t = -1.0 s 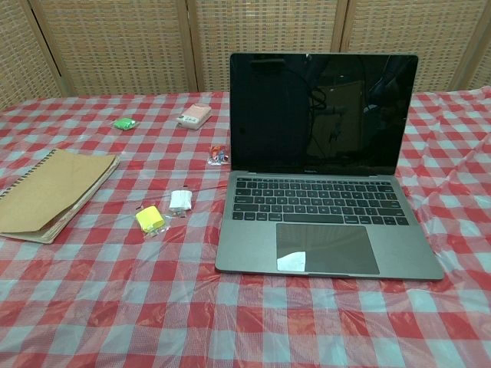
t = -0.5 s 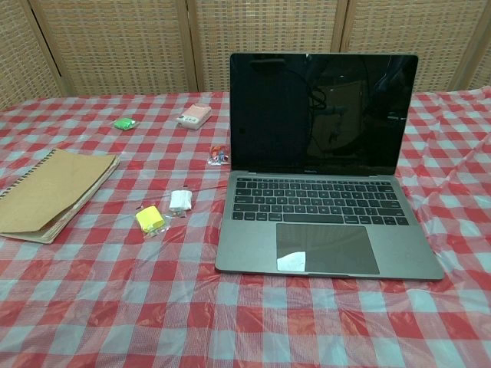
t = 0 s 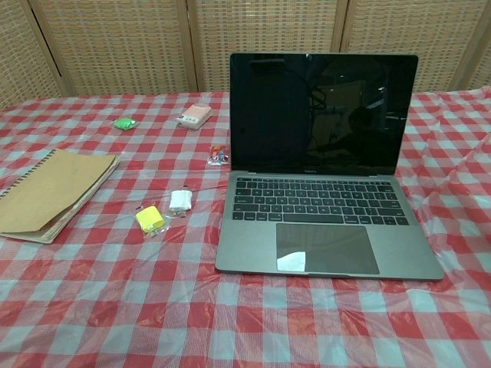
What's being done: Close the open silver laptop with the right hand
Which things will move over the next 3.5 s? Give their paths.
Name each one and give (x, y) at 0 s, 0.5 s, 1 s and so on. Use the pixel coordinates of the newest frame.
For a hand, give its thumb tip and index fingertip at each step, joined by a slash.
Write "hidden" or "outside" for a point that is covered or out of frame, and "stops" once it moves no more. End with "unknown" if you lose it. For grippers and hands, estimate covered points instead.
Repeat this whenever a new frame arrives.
silver laptop: (323, 169) (323, 169) (324, 171) (326, 184) (327, 210) (326, 229) (323, 234) (322, 235)
right robot hand: outside (395, 19)/(368, 24) (374, 40)/(355, 56) (375, 54)/(359, 80) (371, 106)/(358, 136) (367, 161)/(358, 192) (373, 212)/(367, 239) (416, 156)/(373, 112)

